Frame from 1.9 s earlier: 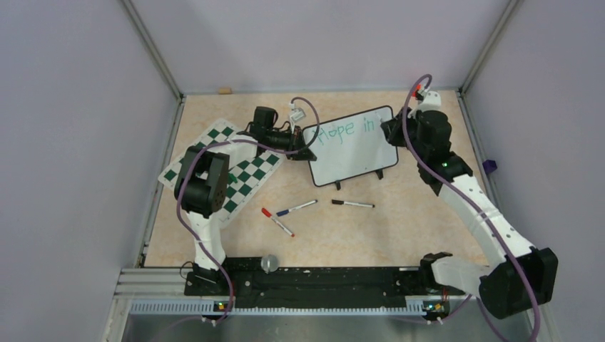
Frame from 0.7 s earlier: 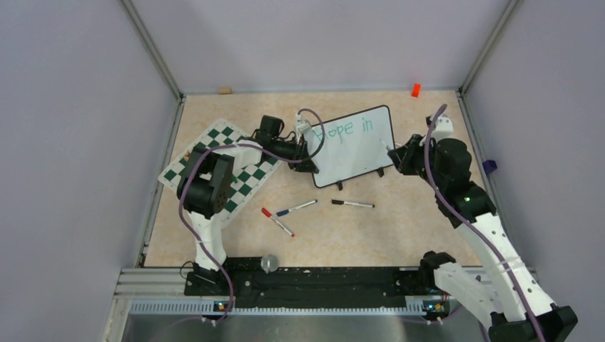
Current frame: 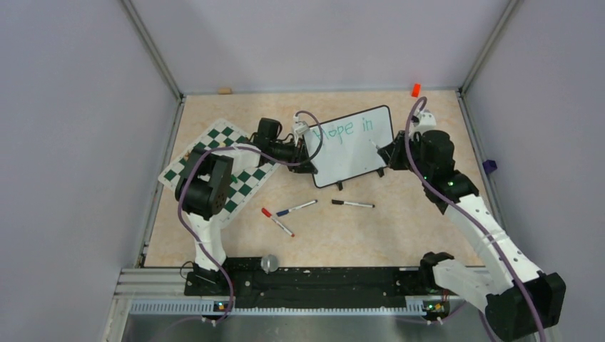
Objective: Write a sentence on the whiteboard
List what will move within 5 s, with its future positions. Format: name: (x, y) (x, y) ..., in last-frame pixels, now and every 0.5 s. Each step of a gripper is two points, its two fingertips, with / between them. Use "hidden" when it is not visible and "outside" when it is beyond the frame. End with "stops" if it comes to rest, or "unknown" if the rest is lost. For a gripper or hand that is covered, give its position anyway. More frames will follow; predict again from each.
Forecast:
green marker: (381, 153) (350, 163) (342, 162) (338, 165) stops
robot's right gripper: (379, 150)/(381, 150) (346, 160)/(348, 160) (339, 159)/(341, 159) (331, 166)/(333, 166) (332, 165)/(334, 164) (332, 165)/(334, 164) (335, 164)/(338, 164) (335, 162)/(337, 161) (333, 162)/(335, 161) (331, 164)/(333, 163) (332, 167)/(334, 166)

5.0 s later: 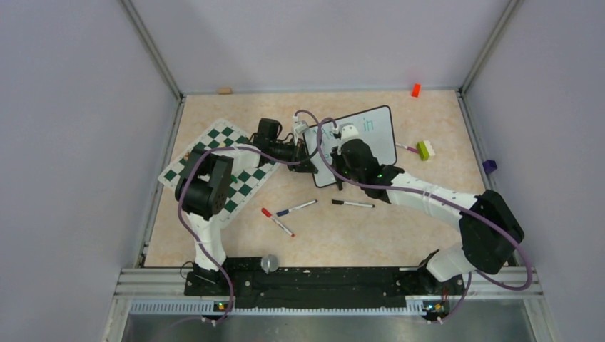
green marker: (335, 165) (343, 163) (346, 160) (344, 163) (343, 163) (343, 165) (345, 166) (346, 162) stops
robot's right gripper: (332, 167)/(334, 166) (339, 165)/(341, 164) (343, 157)/(345, 157) (341, 161)/(343, 161) (340, 160)/(342, 160) (341, 163)/(343, 162) (343, 165)/(345, 164) (343, 159)/(345, 158) stops

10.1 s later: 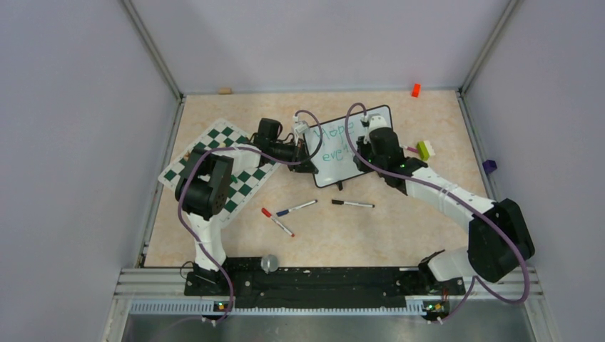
green marker: (357, 161) (357, 161) (356, 156) (360, 153) (364, 150) (363, 153) (361, 155) (362, 157) (363, 155) (364, 156) (364, 164)
robot's right gripper: (355, 158)/(357, 158) (356, 159)/(358, 158) (355, 153)/(357, 152) (357, 152)/(359, 152) (362, 147)/(364, 147) (360, 150)/(362, 150) (359, 151)/(361, 150) (361, 155)/(363, 155) (361, 151)/(363, 151) (362, 151)/(364, 151) (362, 161)/(364, 161)

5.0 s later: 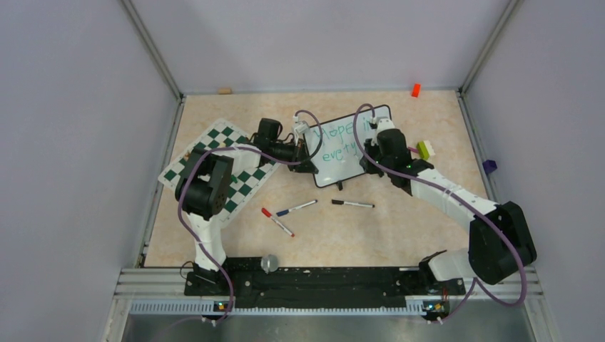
green marker: (364, 164) (368, 156) (374, 159) (378, 162) (377, 162) (375, 162) (374, 161) (372, 161) (370, 166) (367, 171) (363, 175)
robot's right gripper: (362, 161)/(364, 161) (366, 153)/(368, 153) (373, 157)/(376, 157) (376, 158)/(379, 158) (375, 158)/(378, 158) (373, 160)/(375, 160) (373, 157)/(375, 157) (371, 159)/(373, 159) (369, 151)/(371, 151) (367, 154)/(369, 154) (359, 173)/(361, 173)

